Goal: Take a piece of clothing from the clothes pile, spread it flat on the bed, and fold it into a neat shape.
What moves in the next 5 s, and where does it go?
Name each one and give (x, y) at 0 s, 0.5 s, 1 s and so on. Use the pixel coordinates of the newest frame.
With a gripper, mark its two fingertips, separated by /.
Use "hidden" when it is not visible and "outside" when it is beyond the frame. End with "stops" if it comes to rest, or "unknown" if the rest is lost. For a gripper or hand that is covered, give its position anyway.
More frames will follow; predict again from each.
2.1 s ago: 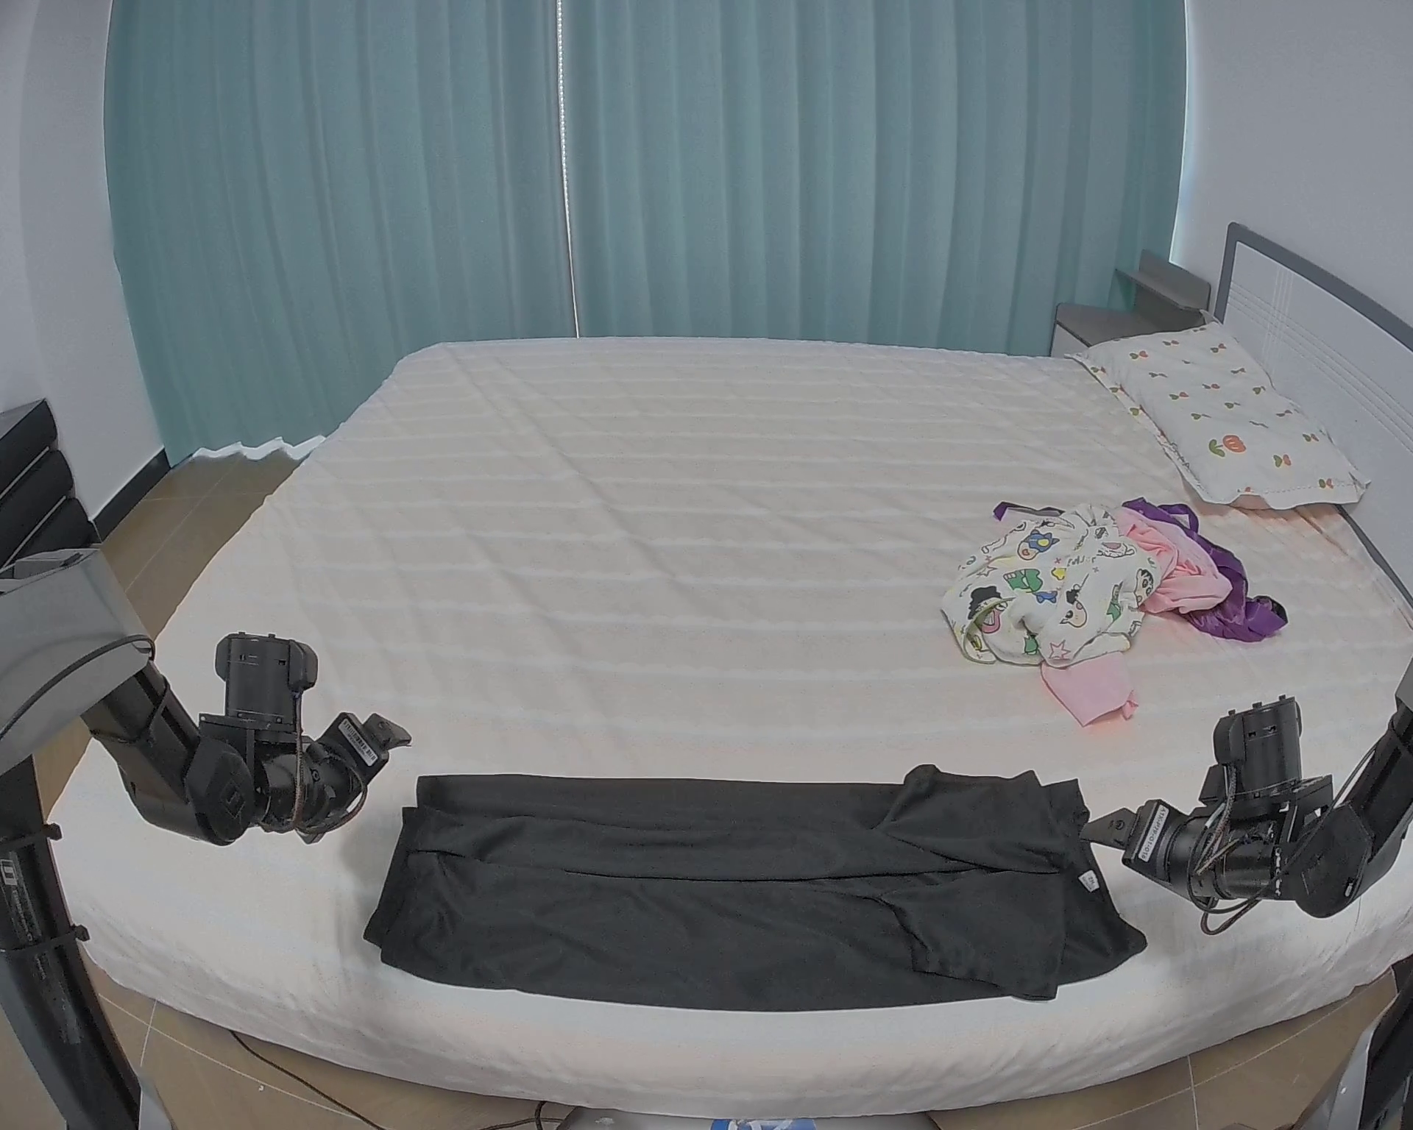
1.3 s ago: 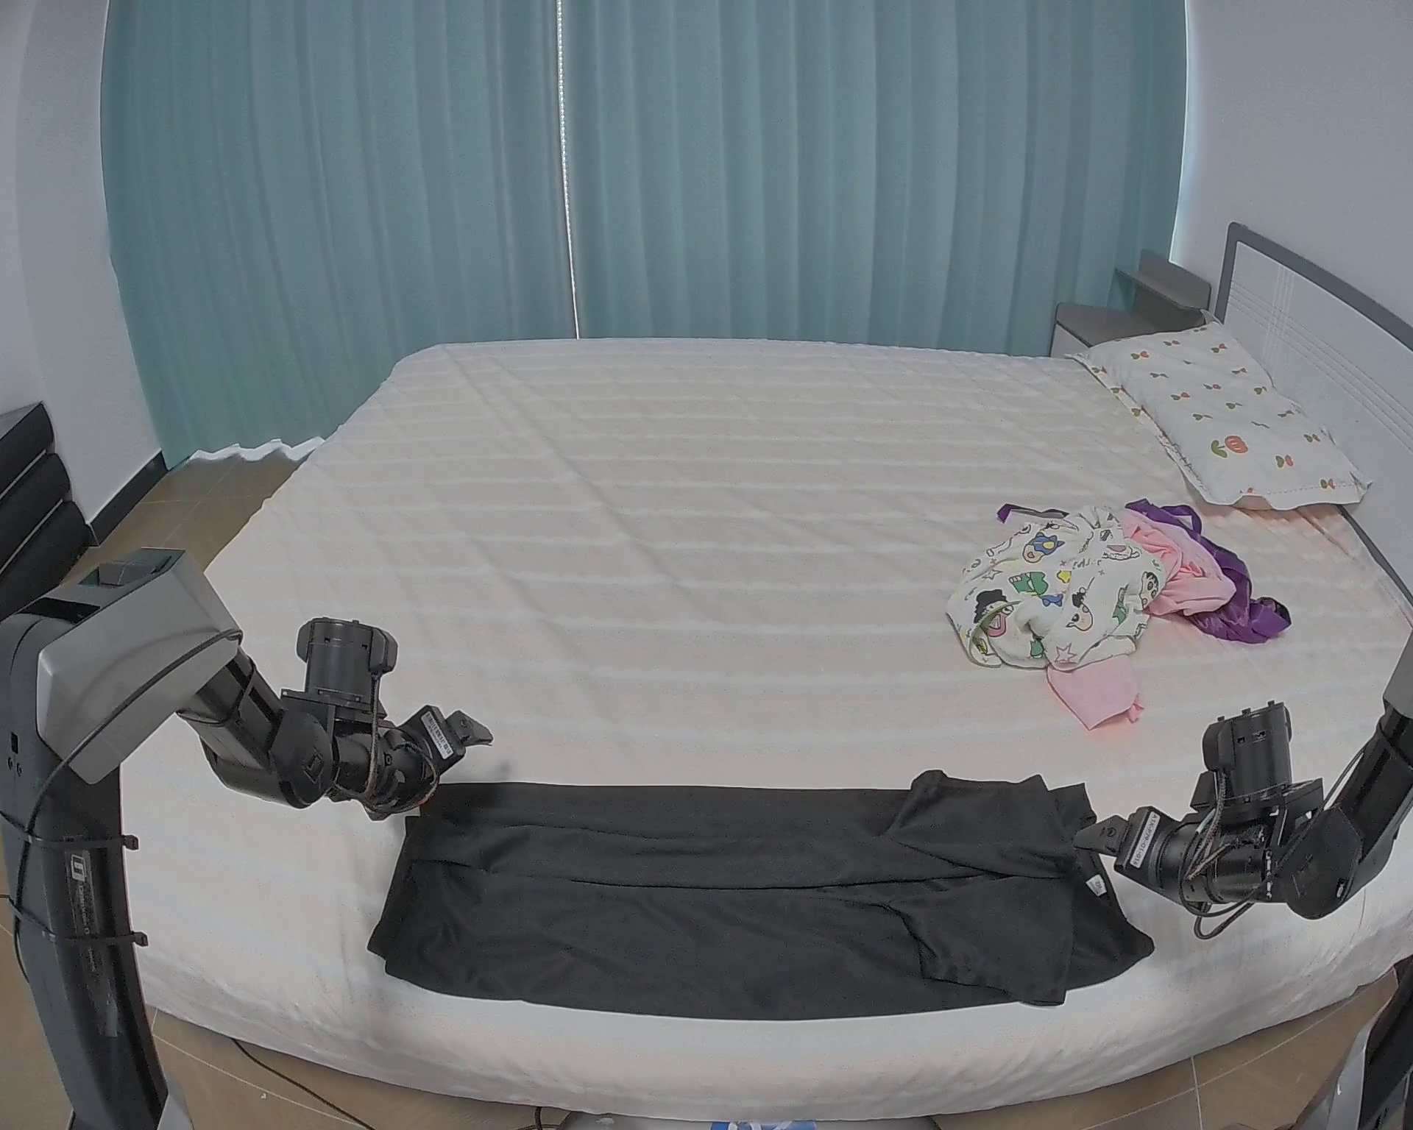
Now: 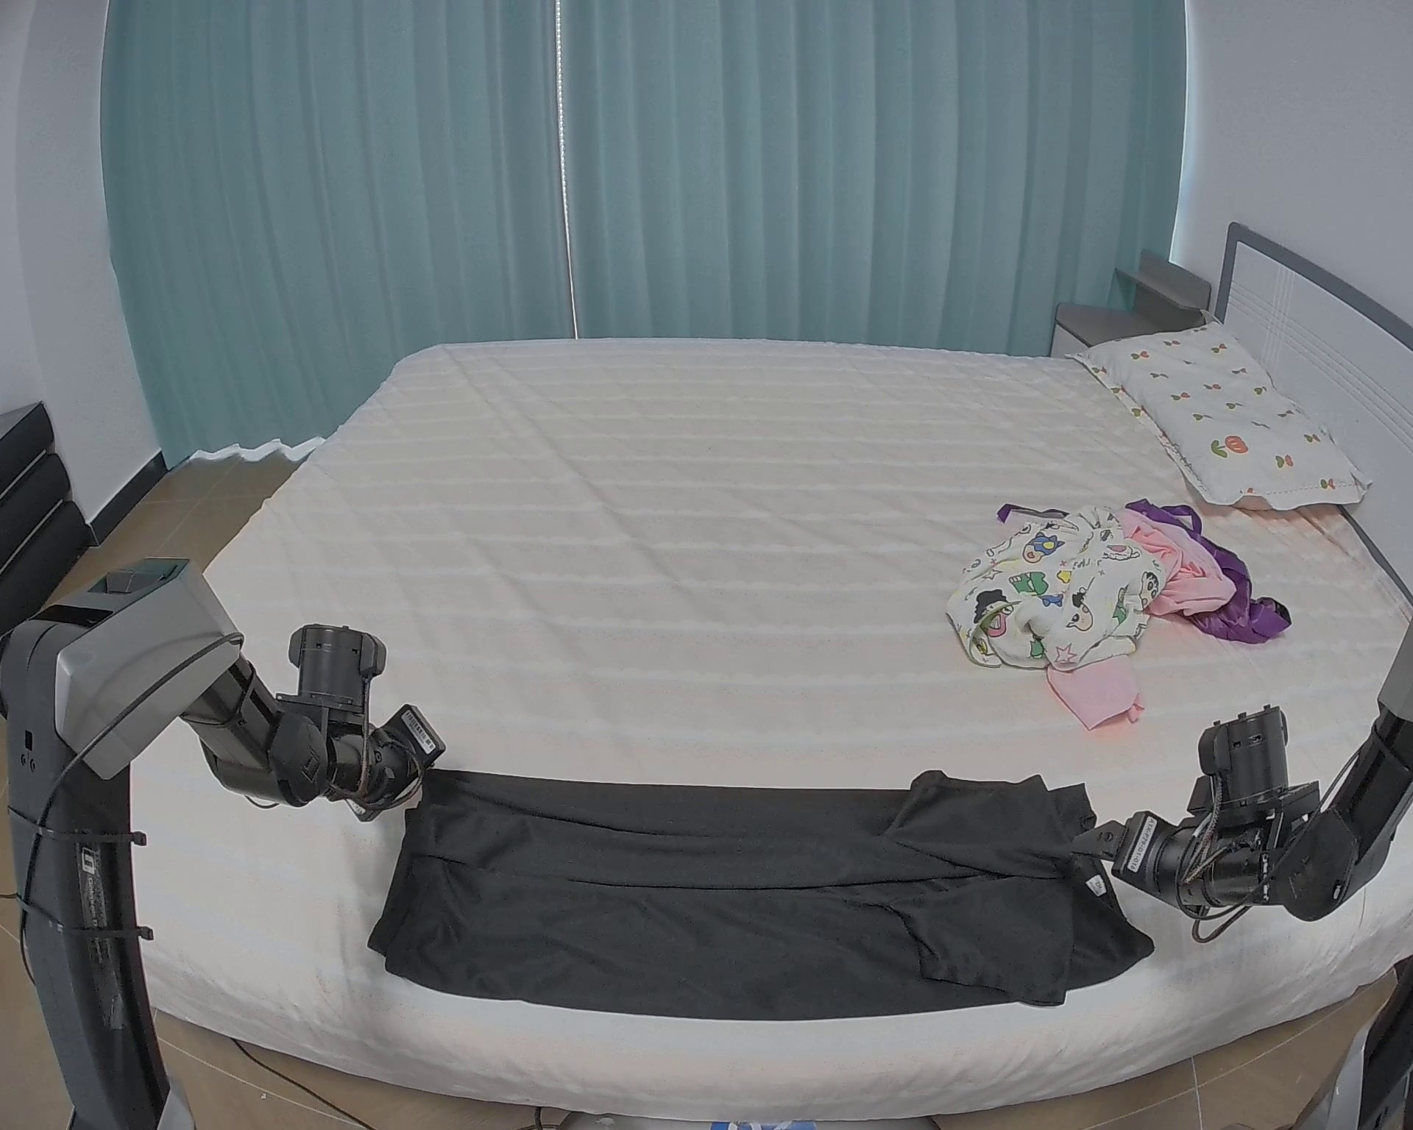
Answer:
robot's left gripper: (426, 766)/(429, 763) (389, 798)/(443, 744) (372, 866)/(439, 814) (376, 912)/(455, 897) (406, 949)/(410, 948) (381, 966)/(386, 966) (347, 946)/(409, 933) (378, 843)/(454, 810) (399, 848)/(476, 826) (405, 863)/(482, 844) (449, 870)/(454, 869)

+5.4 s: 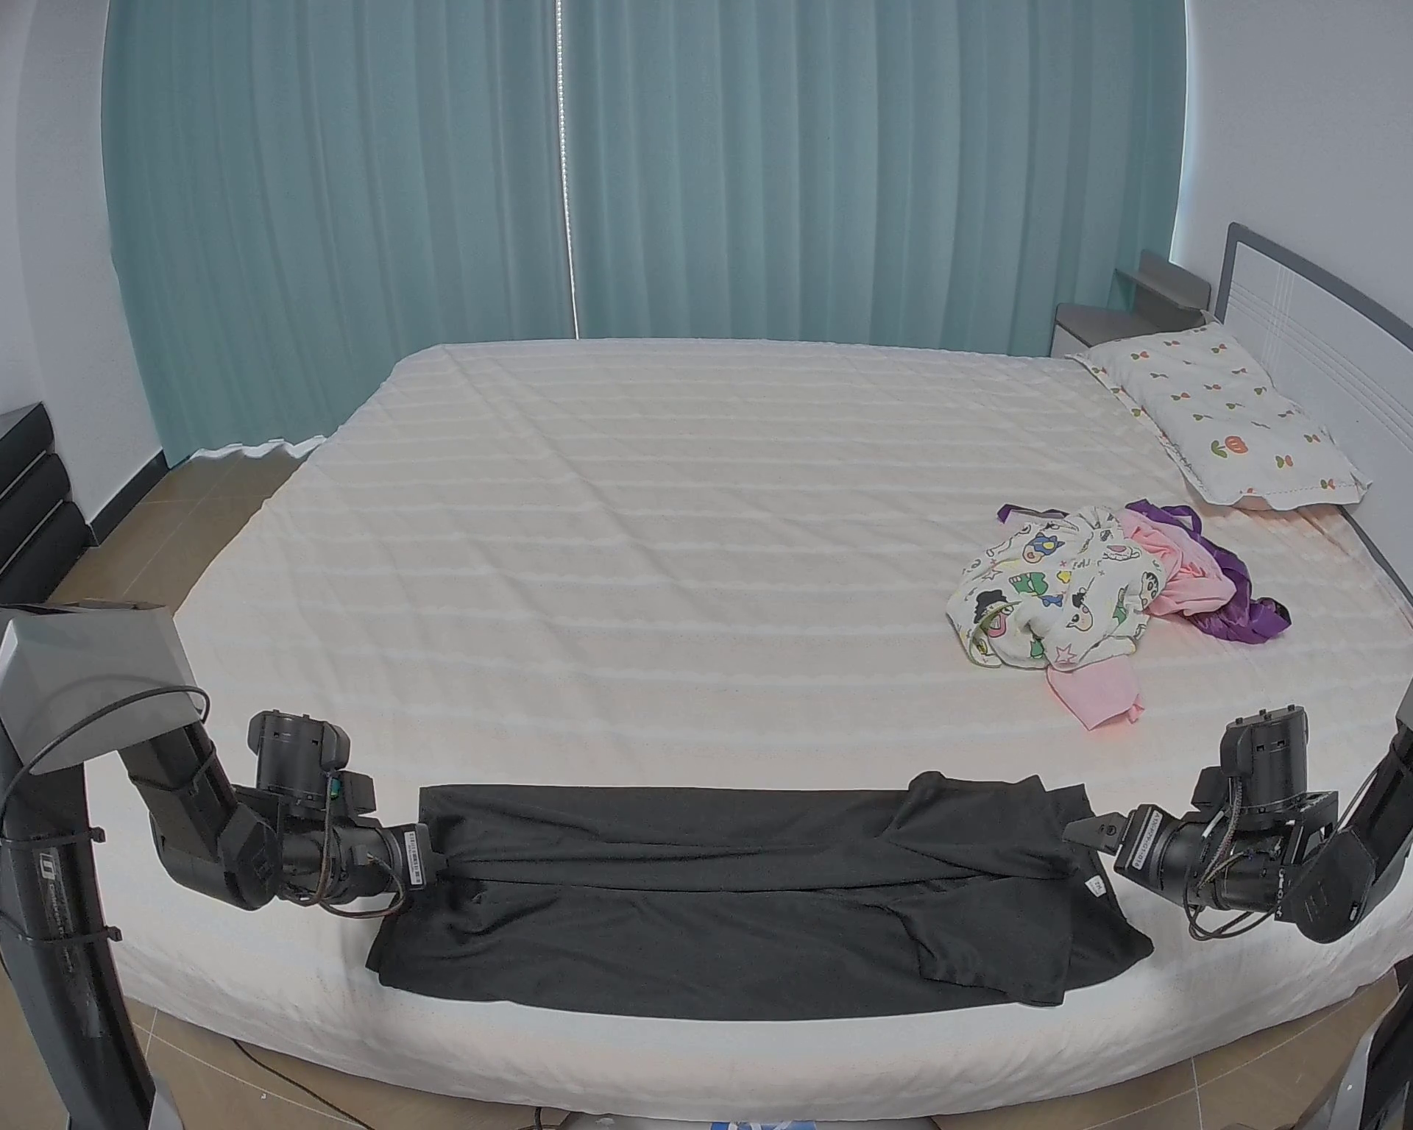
robot's left gripper: (432, 861)/(436, 860) (398, 843)/(403, 842) (416, 842)/(420, 840) (414, 852)/(419, 850) (381, 863)/(445, 842) (391, 856)/(469, 842) (389, 859)/(465, 847) (342, 840)/(413, 819) (374, 836)/(447, 820) (408, 863)/(482, 851) (439, 876)/(475, 871)

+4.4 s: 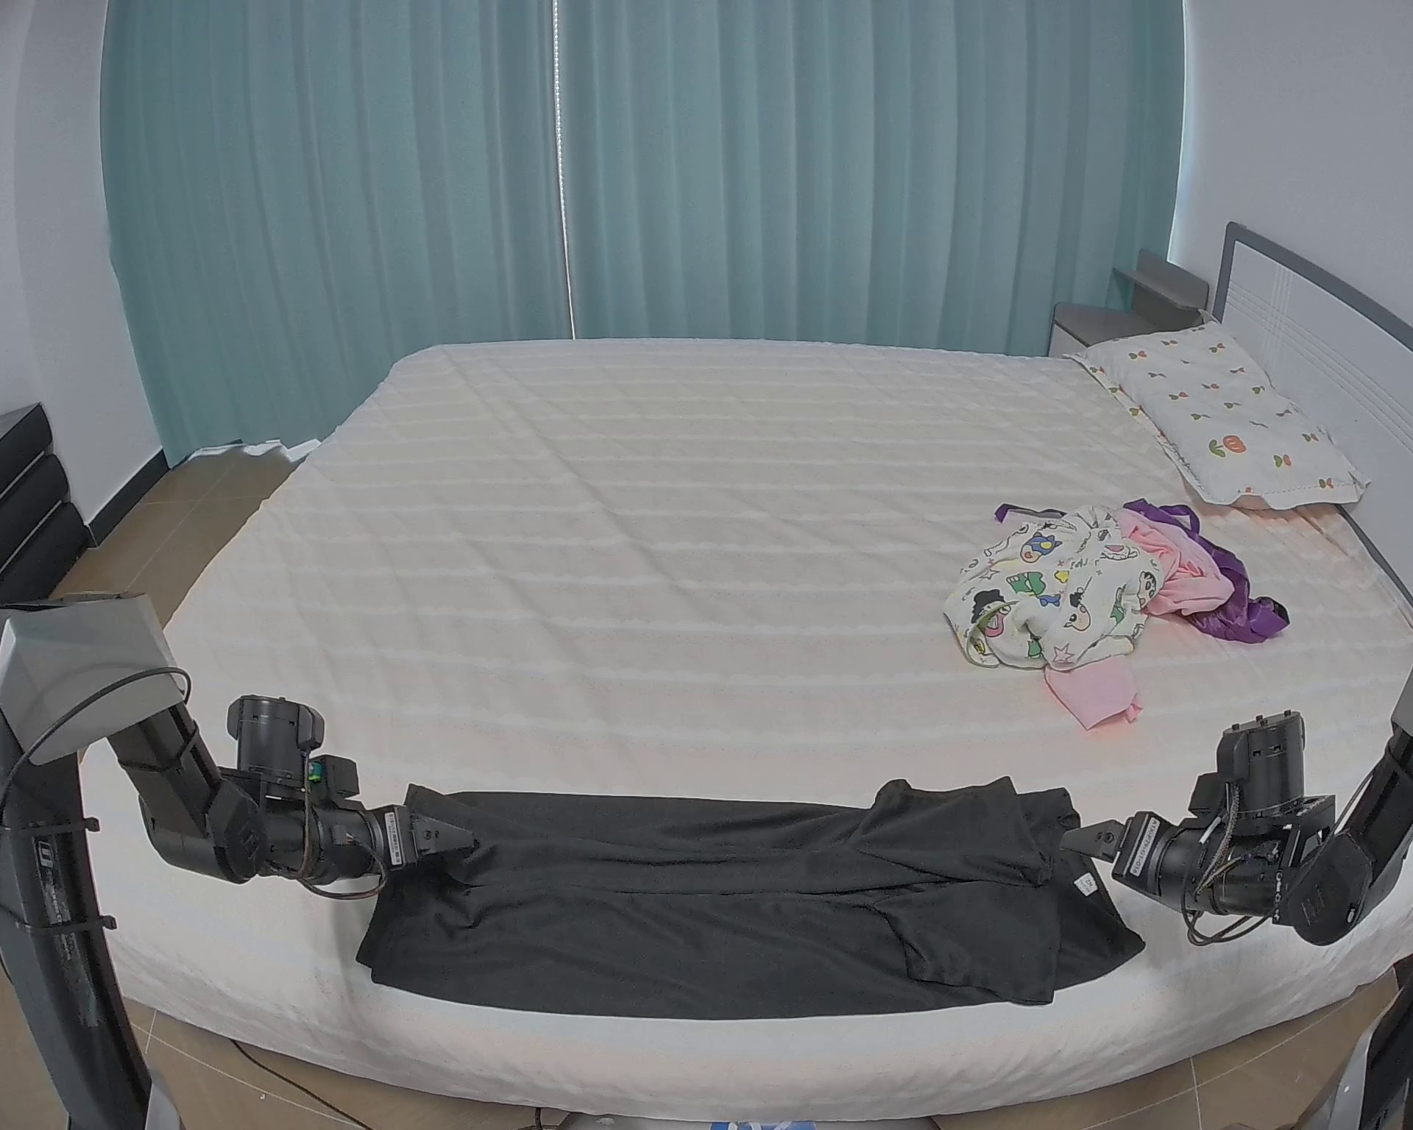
black shirt: (744, 900) (739, 902) (734, 905) (717, 905) (716, 907) (720, 896) (725, 881) (720, 869) (705, 868) (657, 869) (600, 870)
robot's left gripper: (403, 857)/(476, 843) (427, 874)/(491, 866) (421, 864)/(427, 862) (392, 855)/(398, 853) (396, 853)/(403, 852) (404, 853)/(411, 852) (403, 851)/(410, 850) (411, 831)/(419, 829) (432, 824)/(439, 822) (481, 818)/(490, 815) (568, 799)/(577, 796)

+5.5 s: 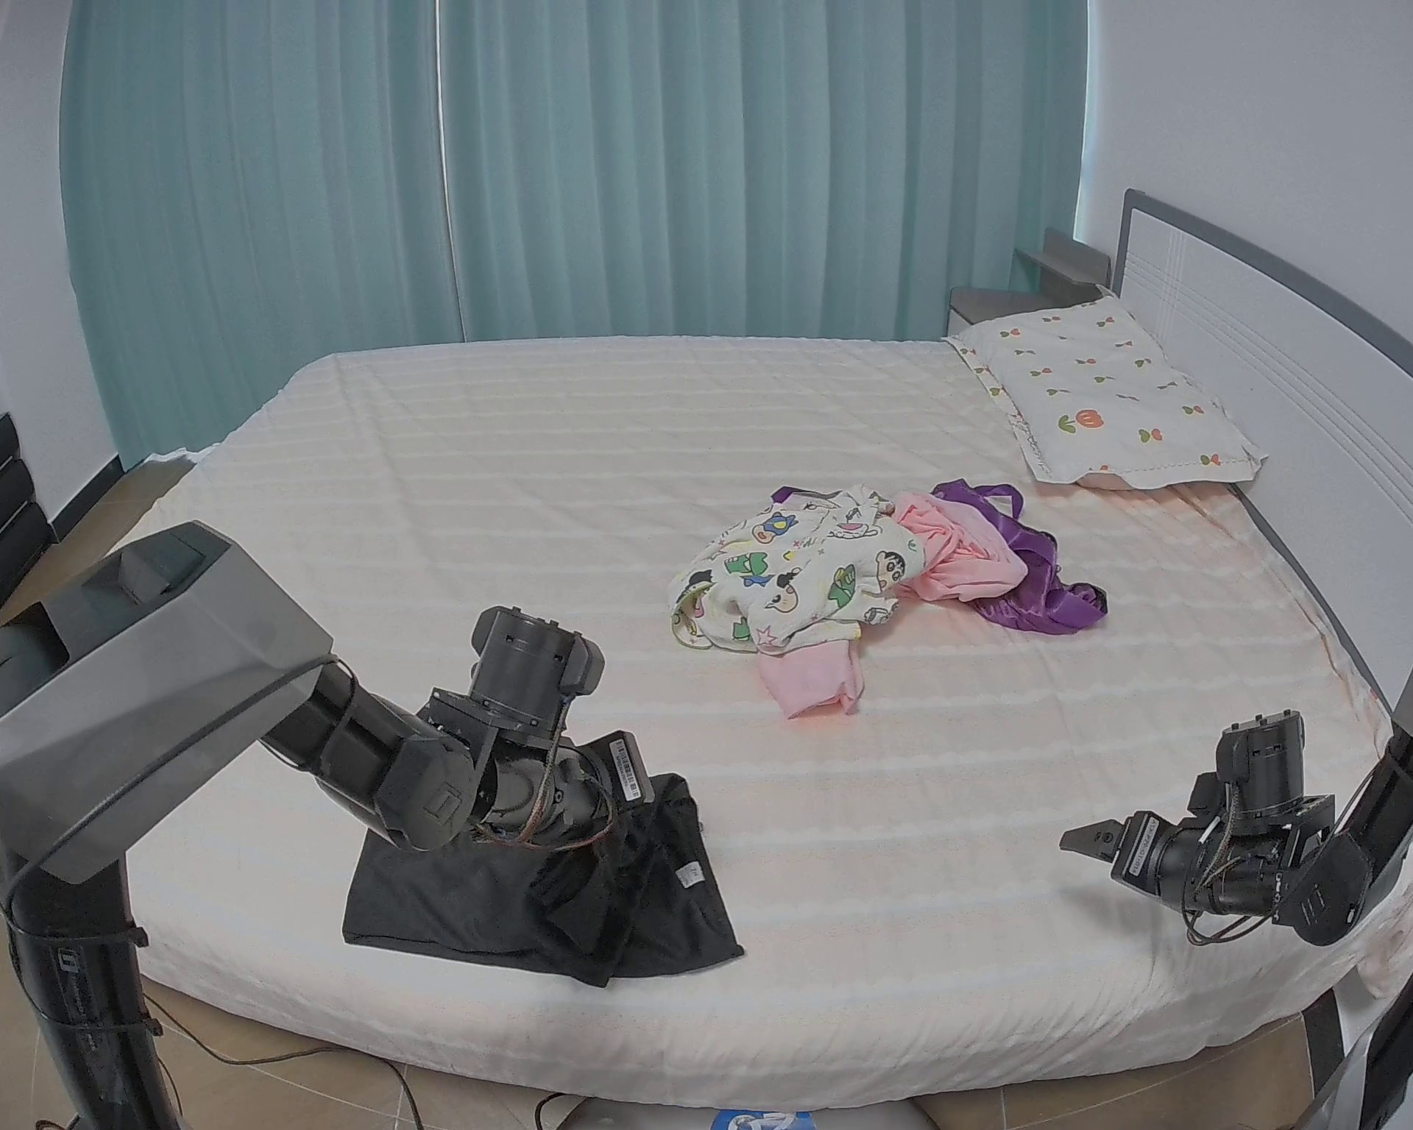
black shirt: (543, 872) (525, 883) (534, 881) (541, 836) (546, 826) (594, 827) (686, 828) (761, 832) (796, 837) (799, 839) (810, 839)
robot's left gripper: (626, 795)/(634, 791) (612, 809)/(659, 788) (550, 872)/(650, 826) (527, 905)/(622, 850) (525, 904)/(616, 849) (487, 888)/(570, 826) (459, 865)/(531, 793) stops
robot's right gripper: (1067, 836)/(1137, 874) (1065, 838)/(1136, 875) (1065, 840)/(1136, 877) (1062, 844)/(1134, 881) (1055, 857)/(1128, 892) (1024, 832)/(1095, 865) (947, 839)/(1023, 868) (882, 827)/(971, 844) (898, 836)/(990, 836) (980, 862)/(986, 862) (976, 878)/(1029, 882)

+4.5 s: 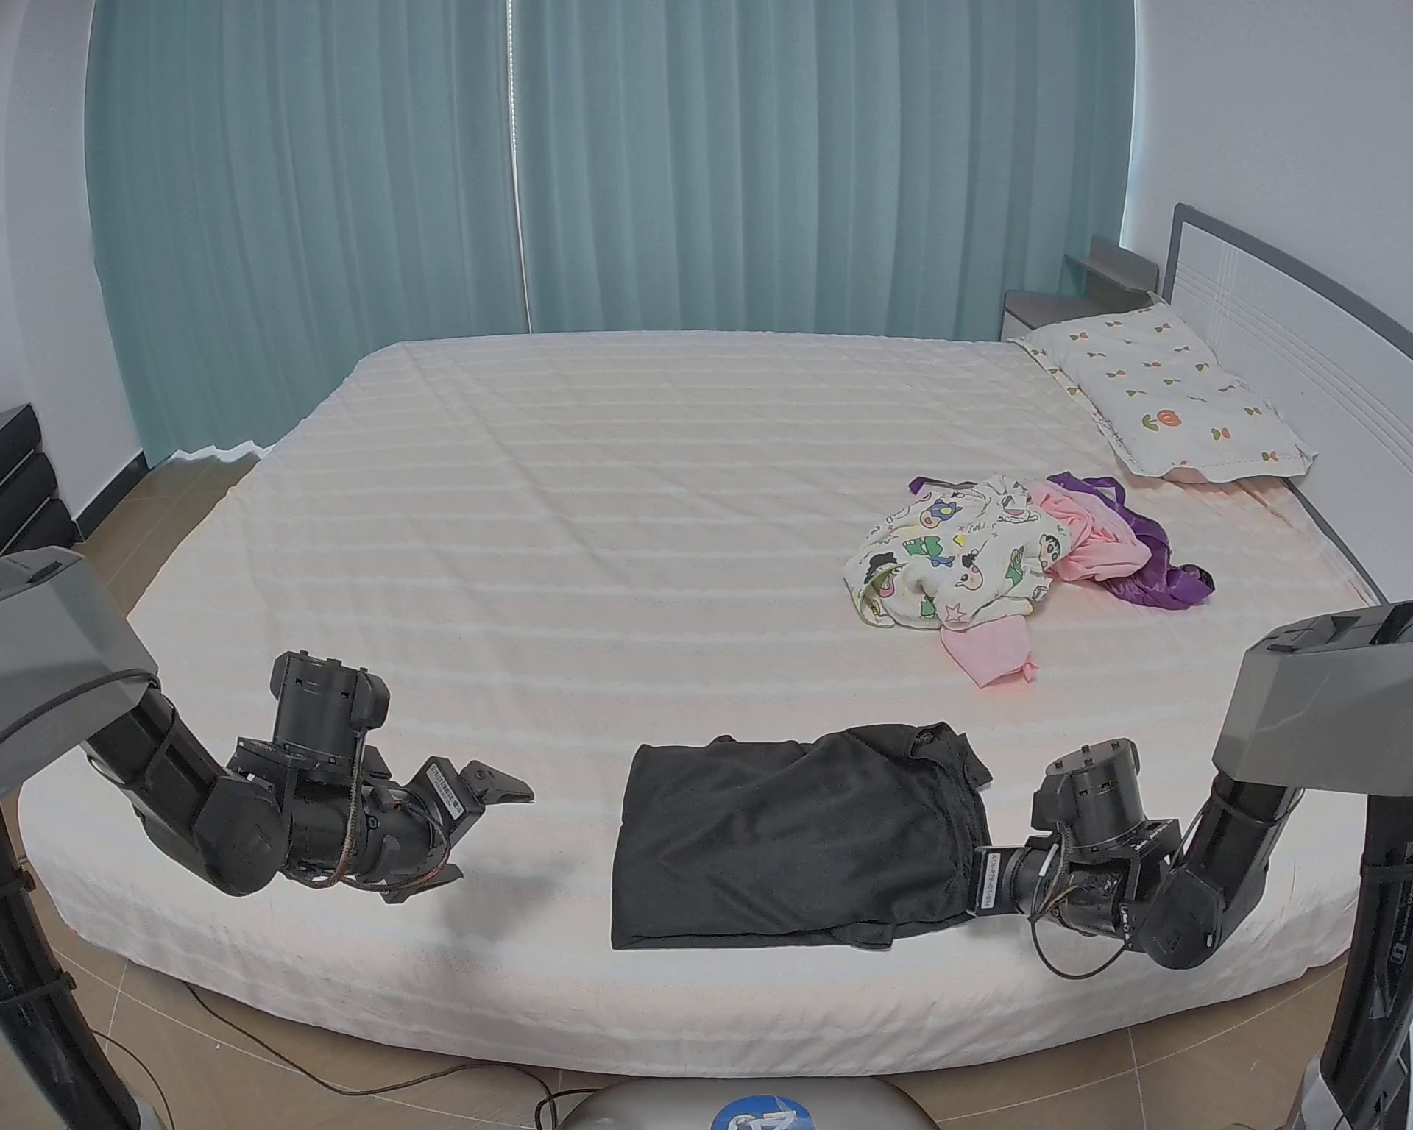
robot's left gripper: (461, 869)/(531, 795) (462, 872)/(531, 799) (476, 880)/(541, 800) (487, 889)/(552, 808) (491, 894)/(556, 813) stops
robot's right gripper: (980, 862)/(986, 862) (976, 878)/(1029, 882) (977, 769)/(1051, 795) (912, 716)/(981, 752) (930, 714)/(937, 719) (961, 718)/(964, 720) (945, 711)/(998, 754) (968, 785)/(1031, 828) (941, 881)/(1012, 903) (980, 906)/(990, 909) (997, 920)/(1001, 921)

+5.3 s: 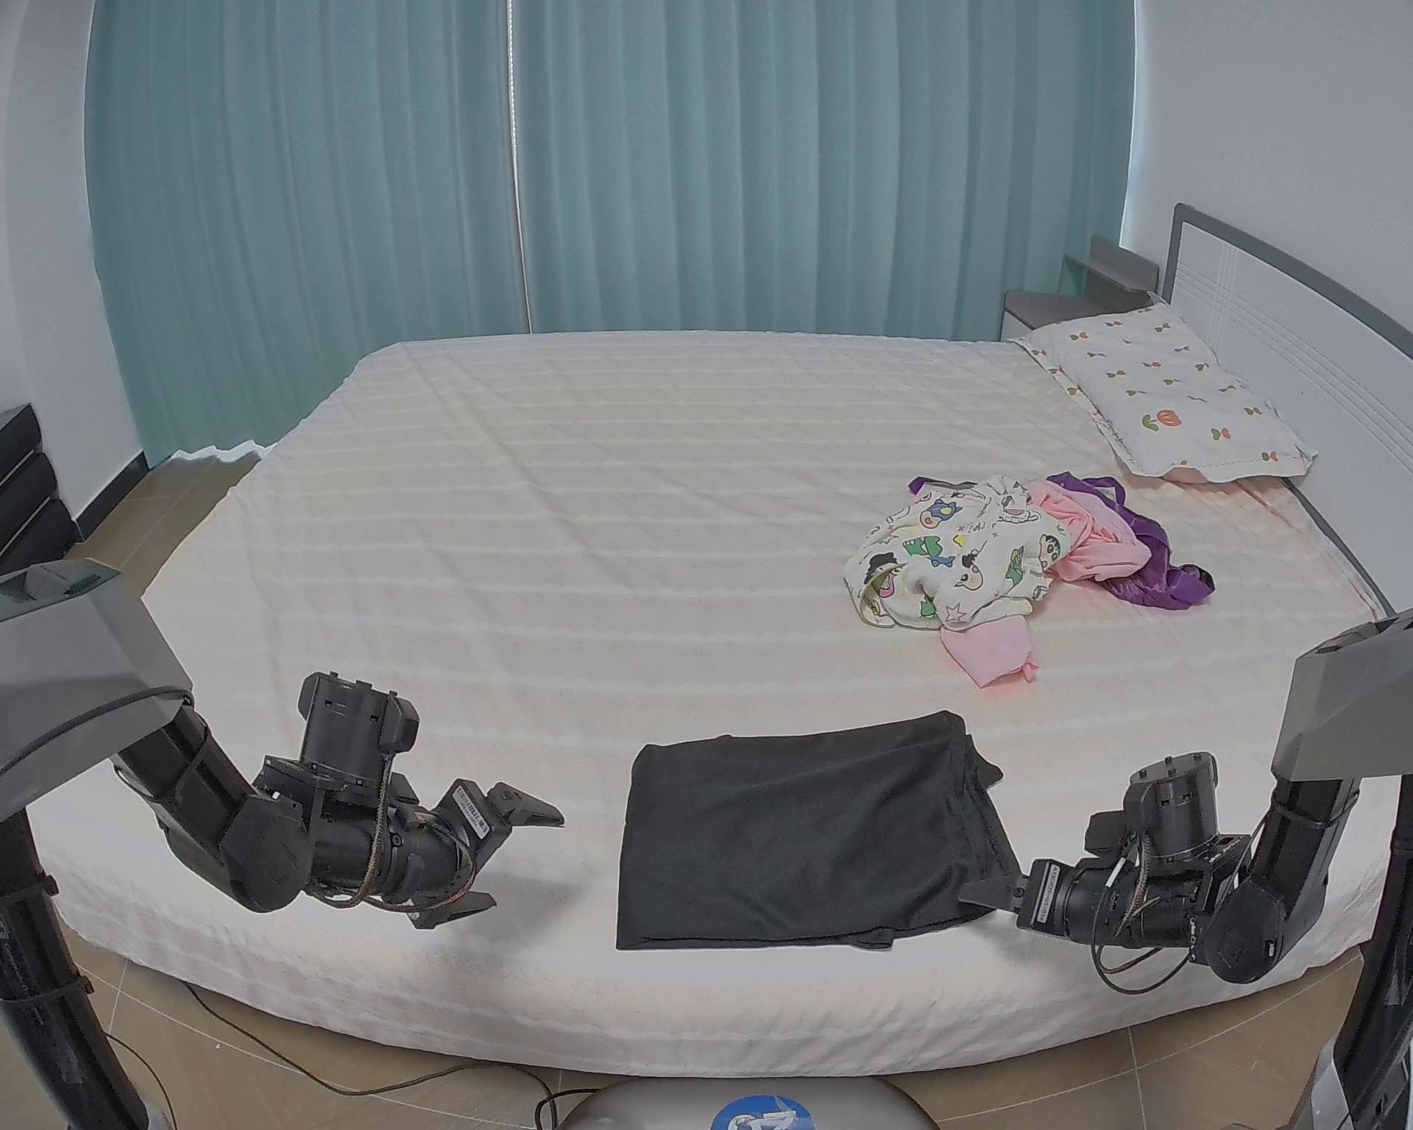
black shirt: (812, 834) (811, 834) (814, 838) (817, 841) (817, 841) (819, 856) (820, 873) (818, 876) (816, 879) (819, 881) (821, 861)
robot's right gripper: (959, 884)/(1021, 904) (942, 860)/(998, 891) (988, 909)/(992, 911) (989, 906)/(1010, 915) (978, 850)/(1042, 884) (977, 827)/(1037, 867) (938, 817)/(1000, 852) (851, 831)/(919, 850) (876, 851)/(883, 853) (895, 853)/(901, 856) (903, 845)/(909, 848)

